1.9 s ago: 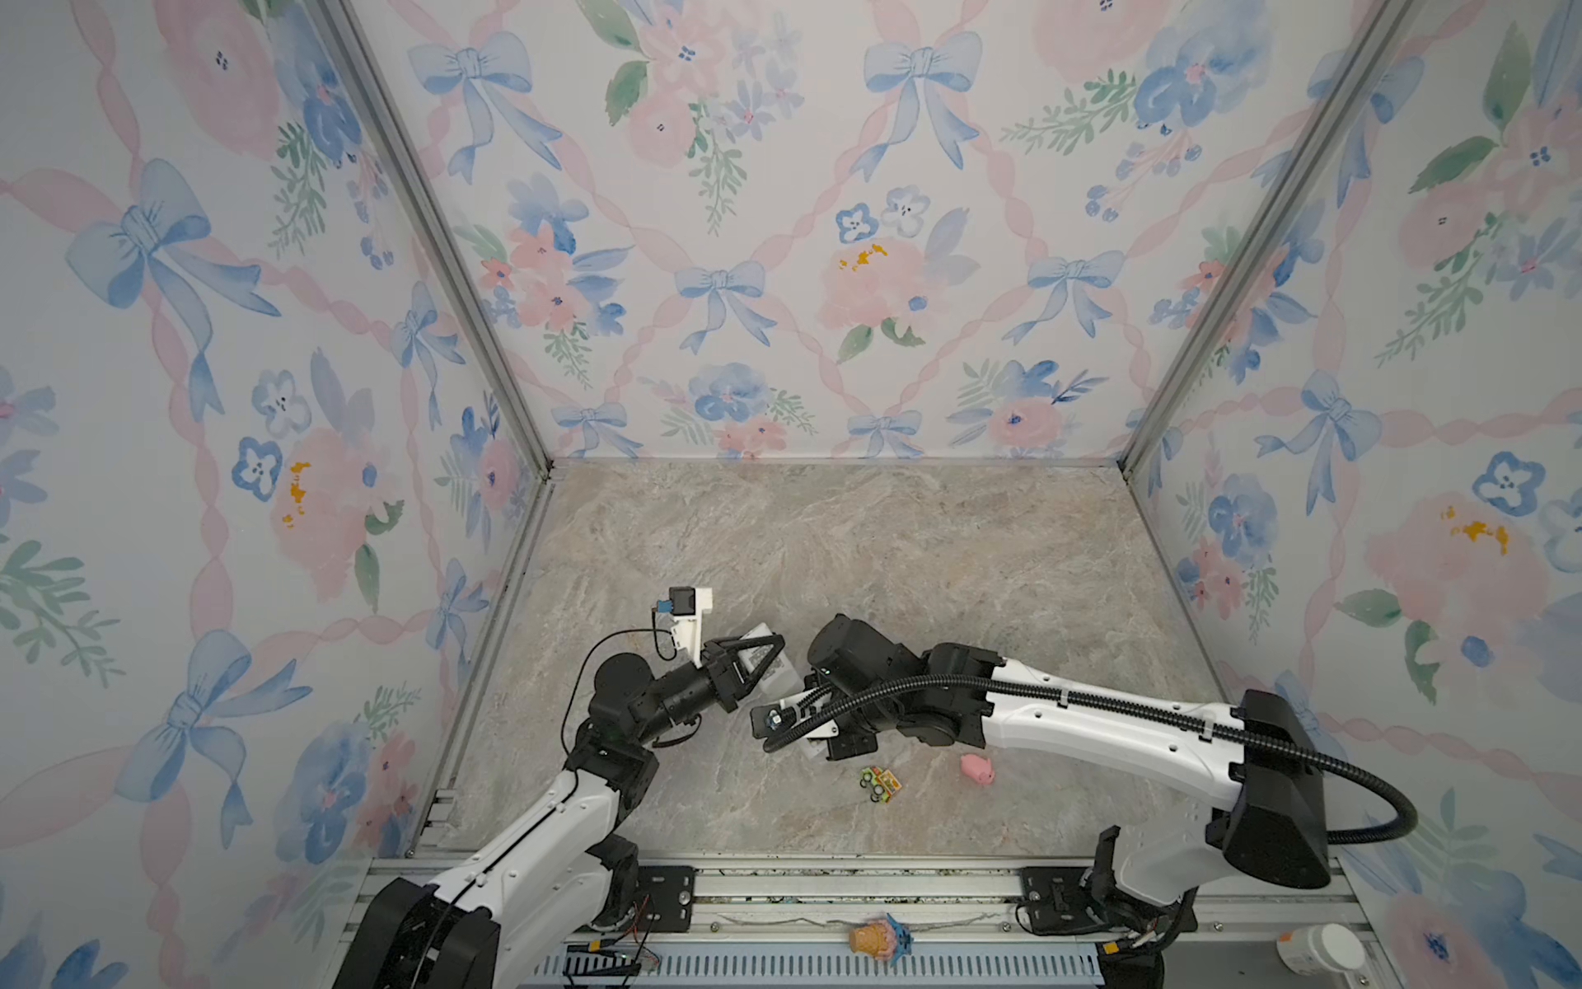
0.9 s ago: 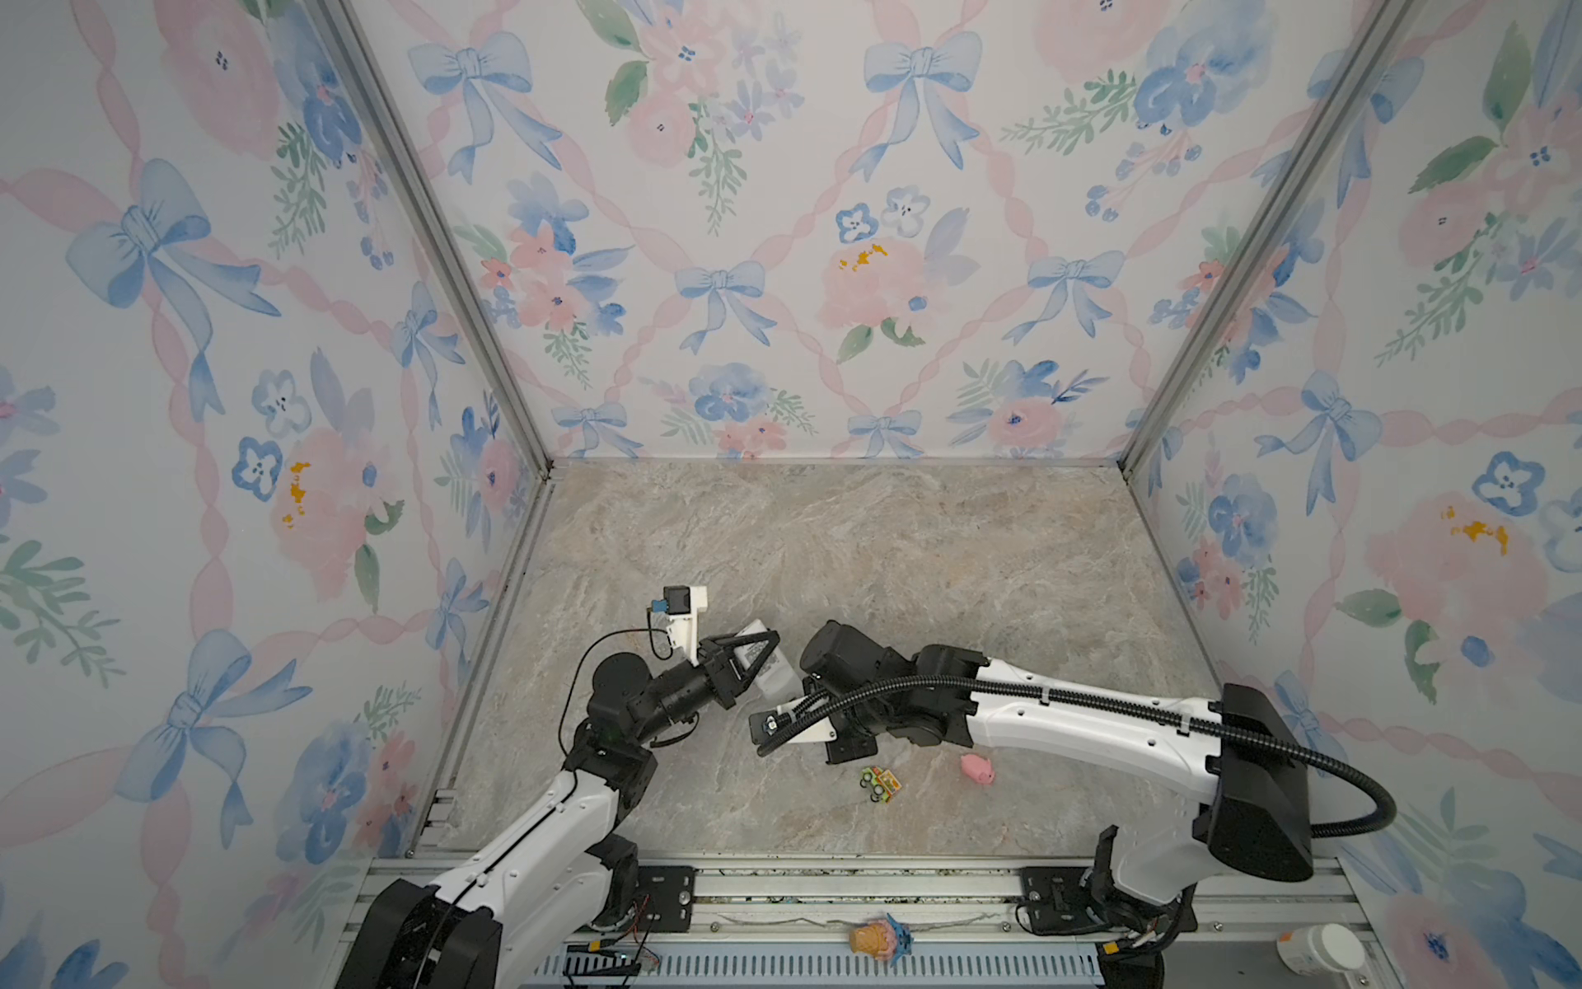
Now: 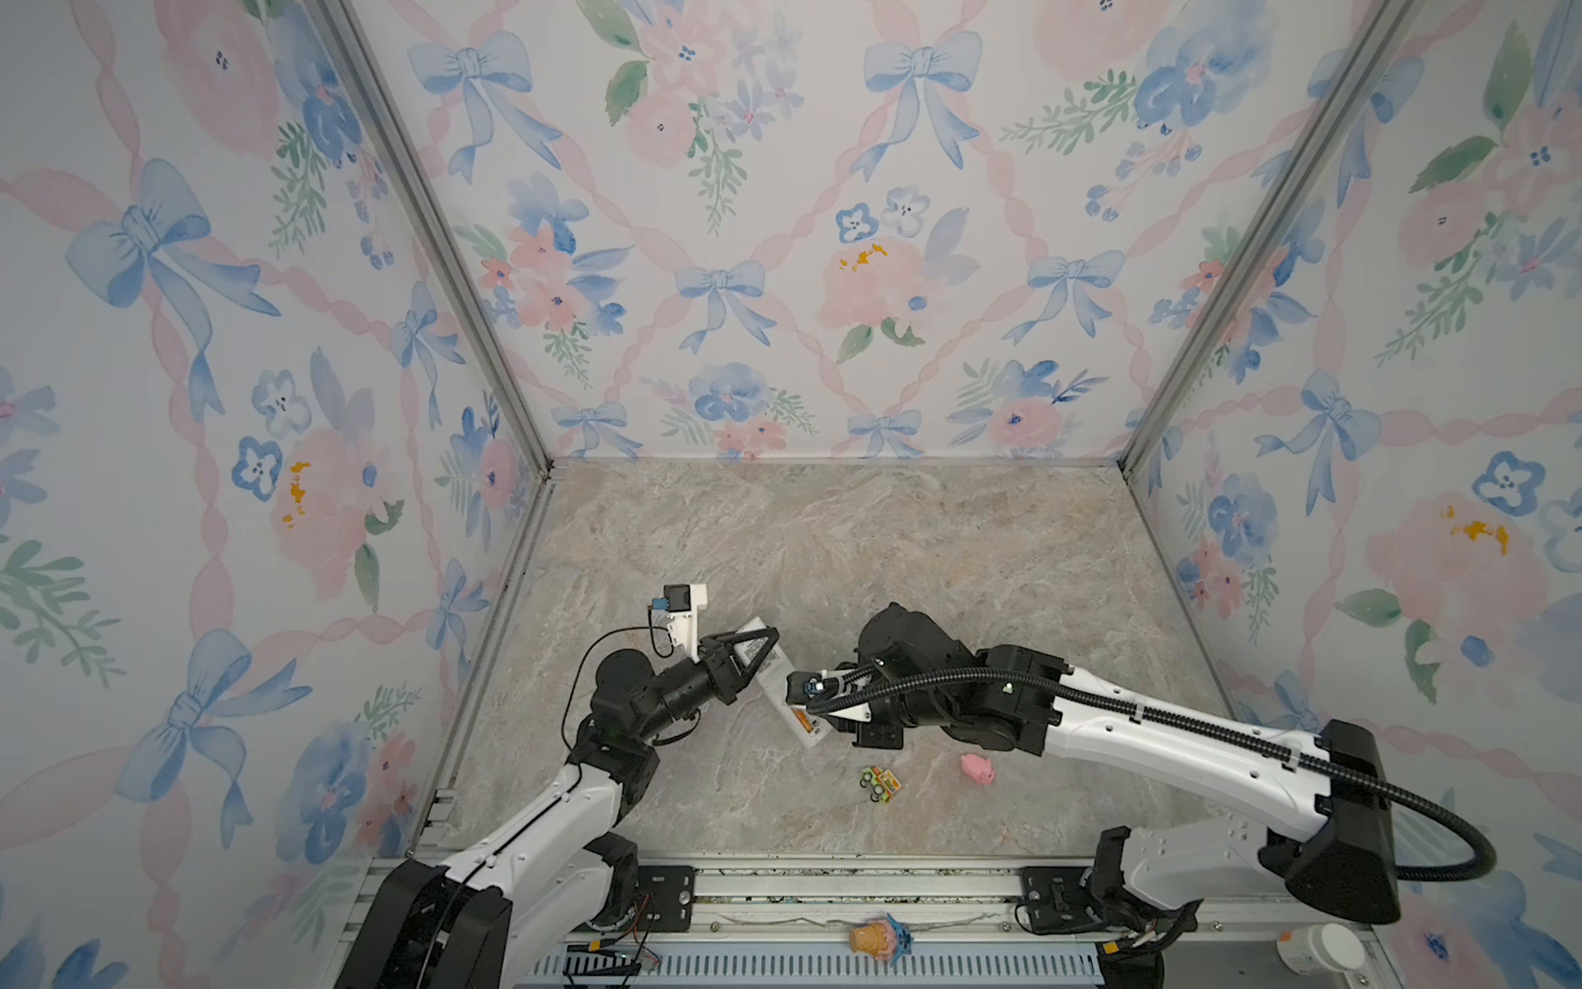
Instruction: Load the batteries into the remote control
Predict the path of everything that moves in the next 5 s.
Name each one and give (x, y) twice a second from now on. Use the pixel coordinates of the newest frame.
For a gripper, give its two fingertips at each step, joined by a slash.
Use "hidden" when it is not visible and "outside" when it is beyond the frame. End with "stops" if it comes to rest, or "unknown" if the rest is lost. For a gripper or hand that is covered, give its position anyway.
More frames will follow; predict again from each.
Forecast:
robot's right gripper: (821, 712)/(822, 687) (857, 675)/(872, 635) (876, 659)/(906, 620) (875, 684)/(906, 647) (871, 690)/(901, 657) (871, 688)/(895, 659) (876, 687)/(894, 665) (879, 687)/(891, 671) stops

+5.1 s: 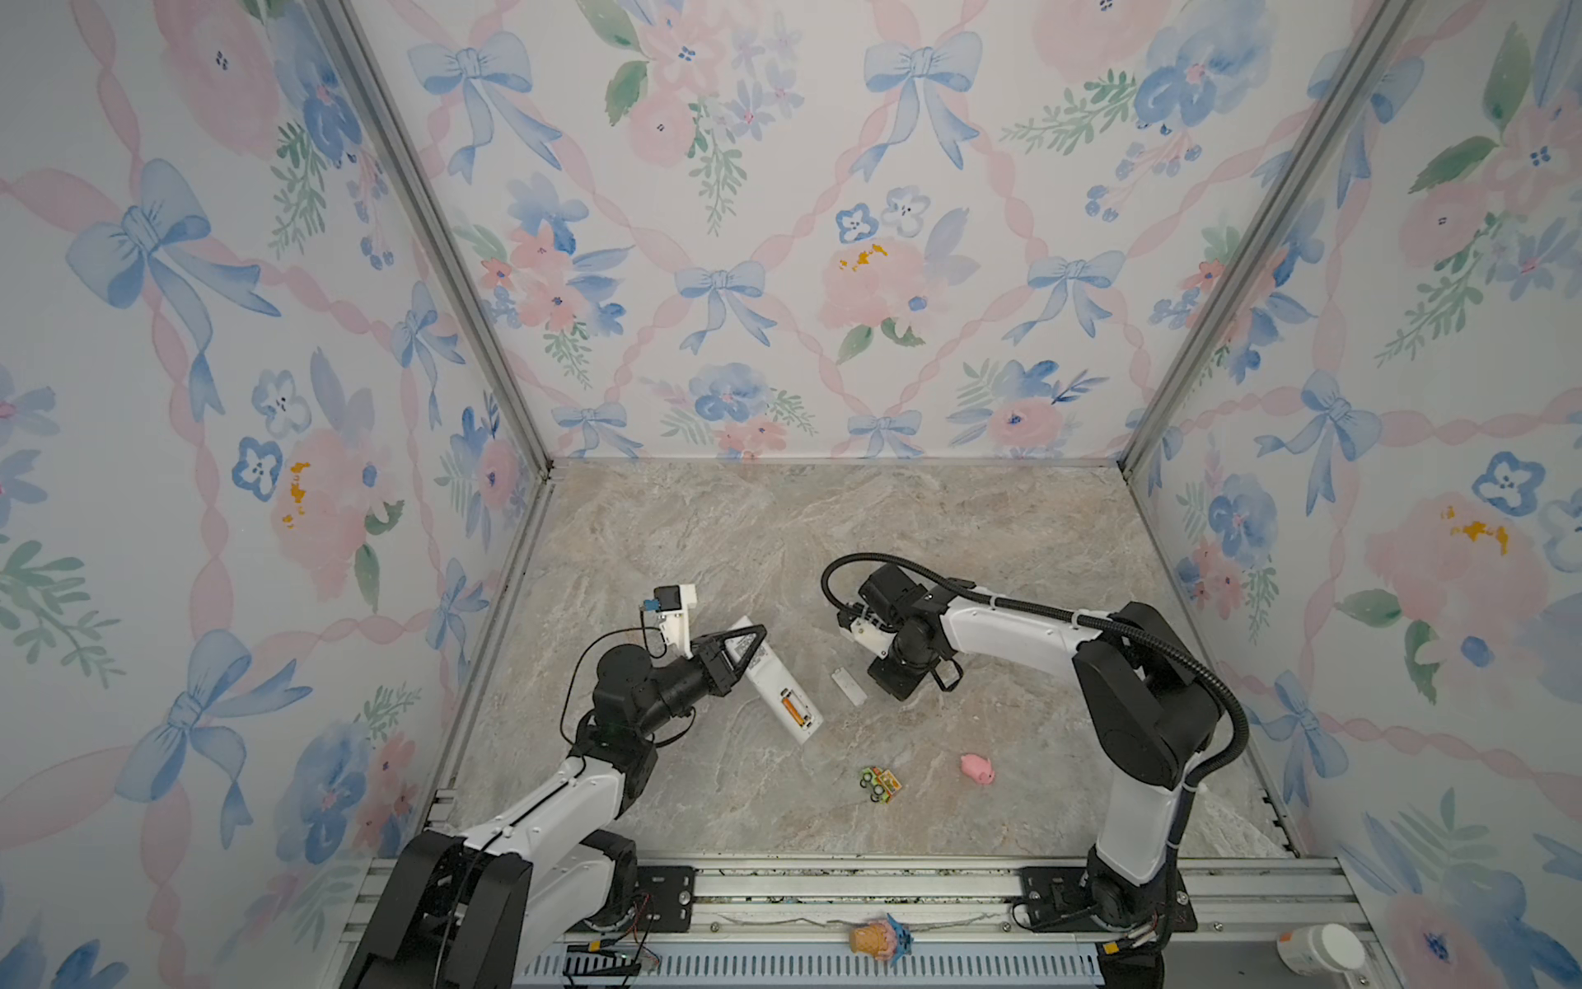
orange battery: hidden hidden hidden hidden (858, 675) (838, 675) (817, 684) (811, 692) (806, 697) stops
robot's right gripper: (886, 687)/(891, 679) (888, 688)/(892, 682) (888, 688)/(891, 684) (878, 689)/(881, 685) (864, 691)/(867, 687) (842, 691)/(845, 687) (823, 698)/(826, 694) (817, 706)/(820, 701) stops

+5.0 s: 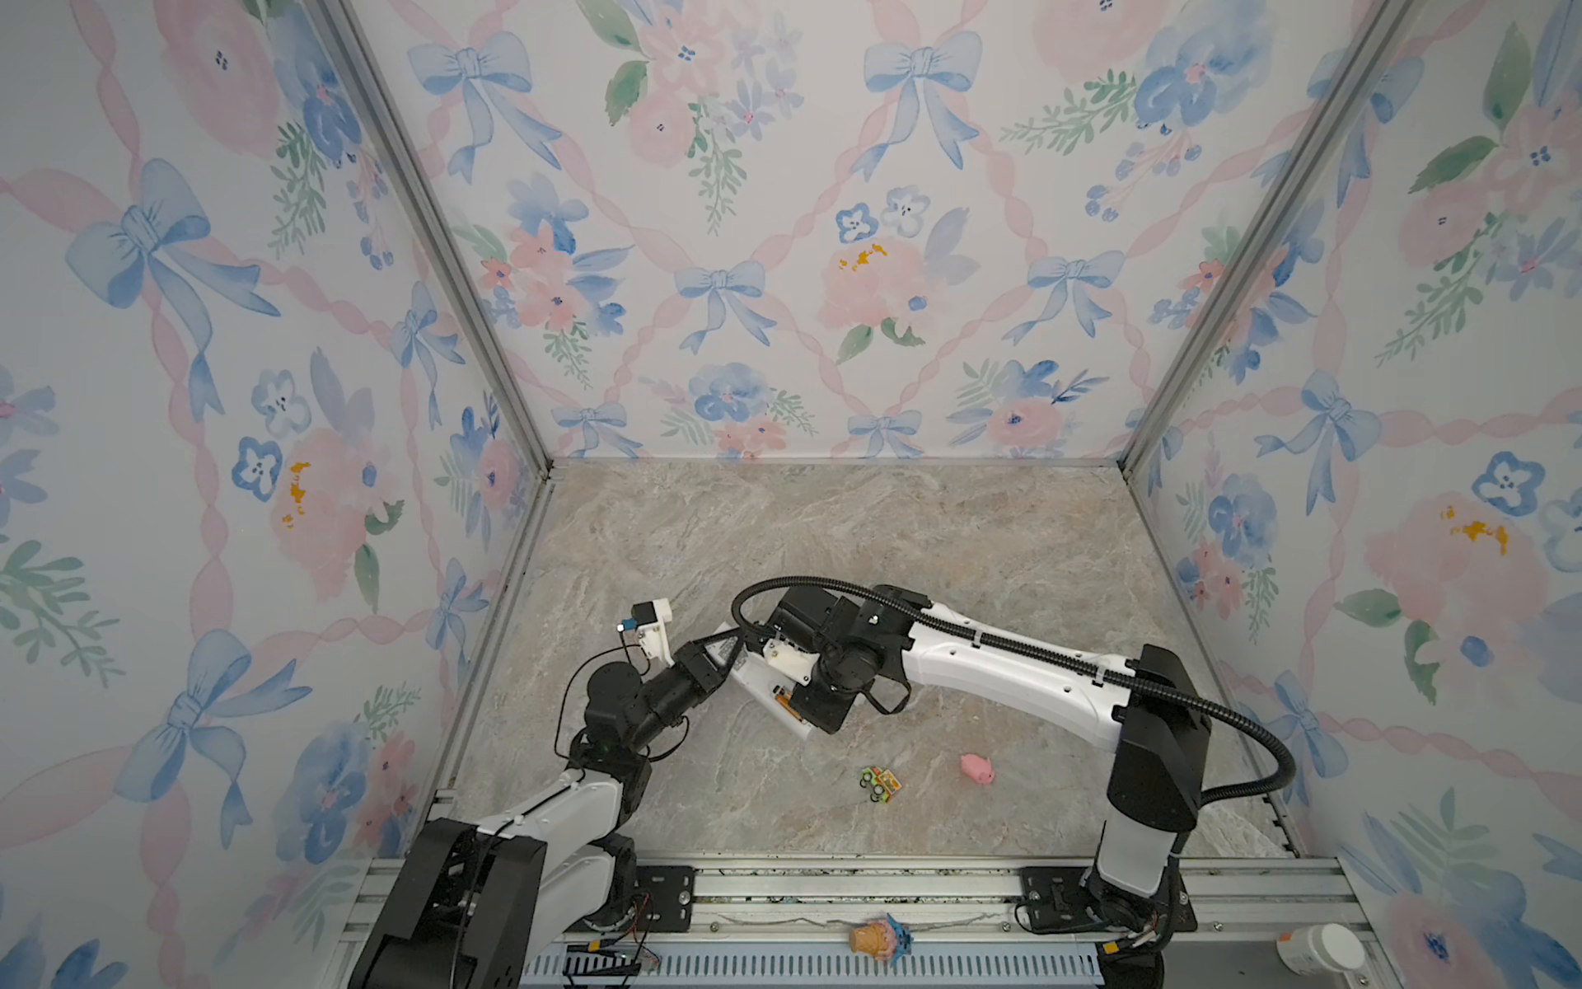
robot's right gripper: (806, 711)/(809, 706) (805, 709)/(808, 704) (806, 709)/(808, 704) (806, 709)/(808, 704) (807, 710)/(810, 705) (806, 712)/(811, 704) (803, 715)/(810, 702) (798, 720)/(812, 696) (790, 718)/(810, 685) (802, 713)/(815, 680) (827, 742)/(830, 708)

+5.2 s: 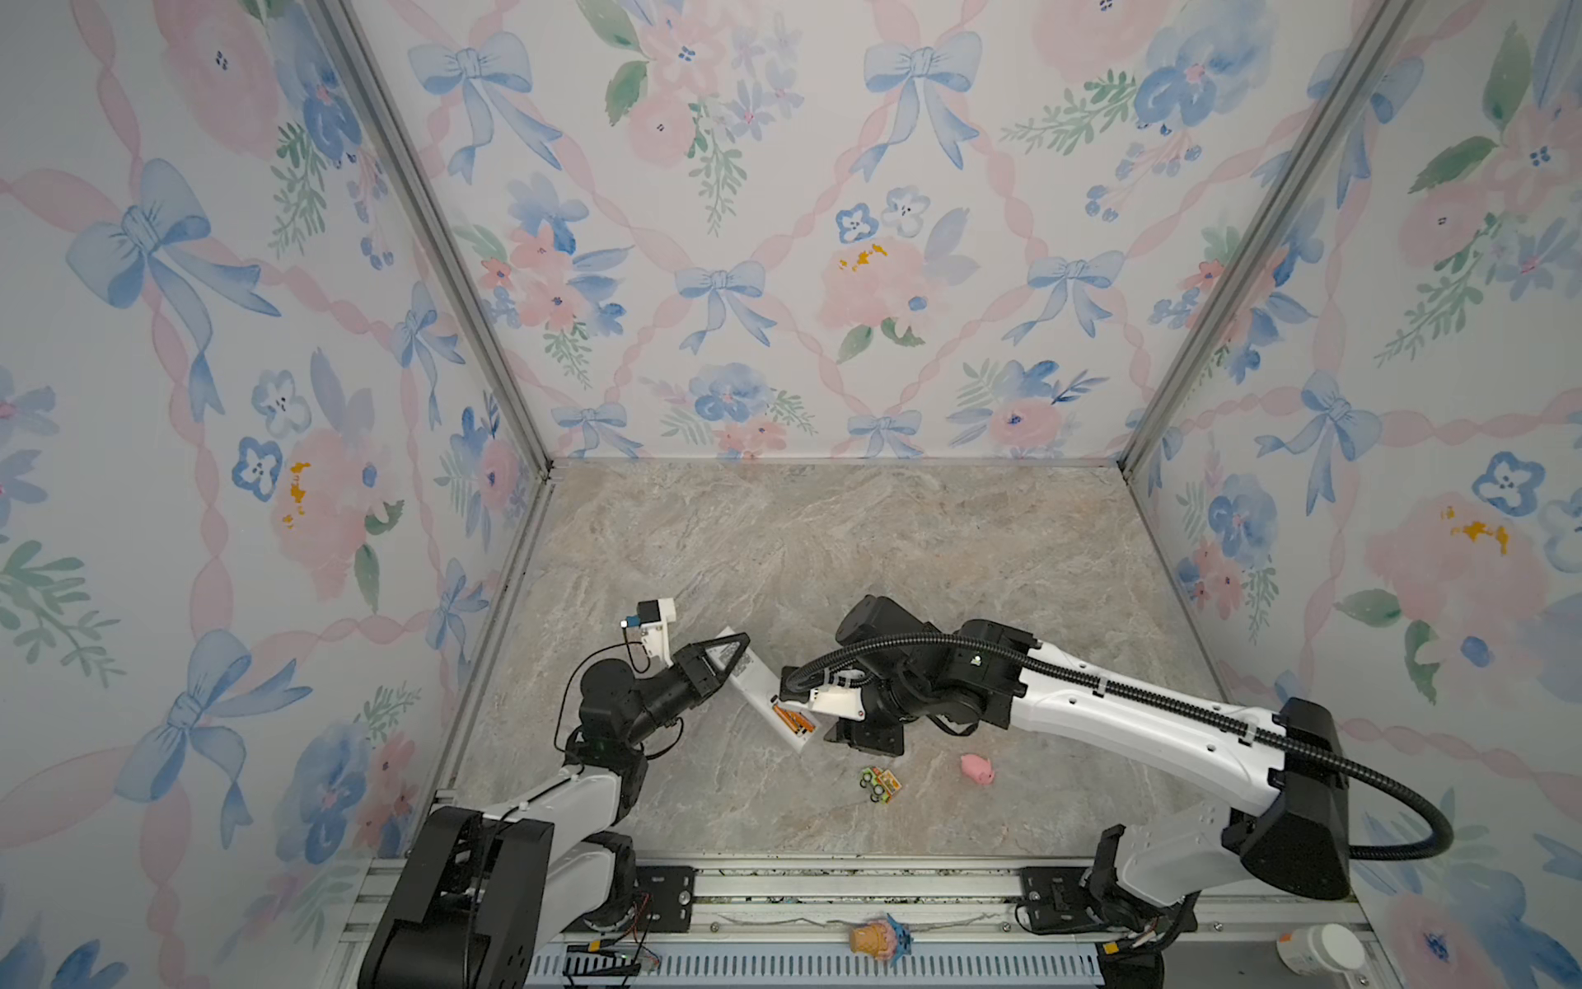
robot's right gripper: (828, 740)/(829, 708) (826, 742)/(825, 713) (823, 742)/(822, 719) (818, 739)/(817, 721) (814, 733)/(813, 720) (808, 730)/(808, 722) (805, 723)/(805, 719) (803, 717)/(803, 714) stops

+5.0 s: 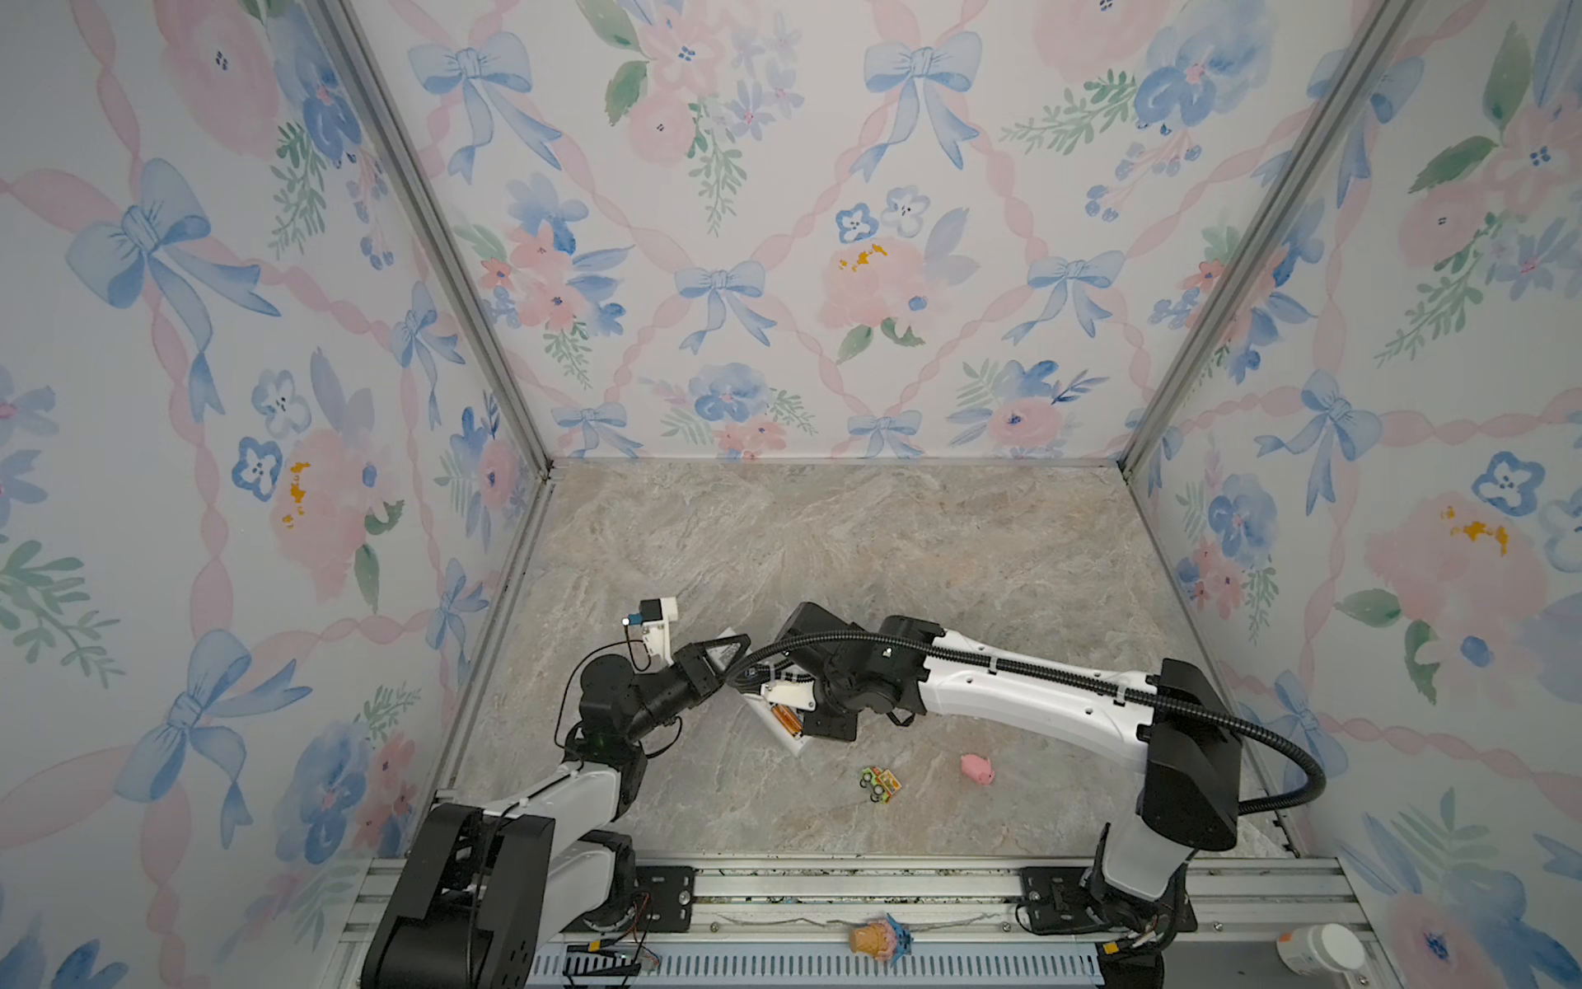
robot's right gripper: (804, 708)/(804, 703) (798, 721)/(798, 718) (793, 724)/(793, 722) (792, 726)/(792, 724) (791, 729)/(793, 709) (806, 701)/(816, 667) (836, 664)/(864, 624) (838, 668)/(874, 630) (831, 674)/(868, 639) (828, 680)/(862, 648) (827, 686)/(858, 657)

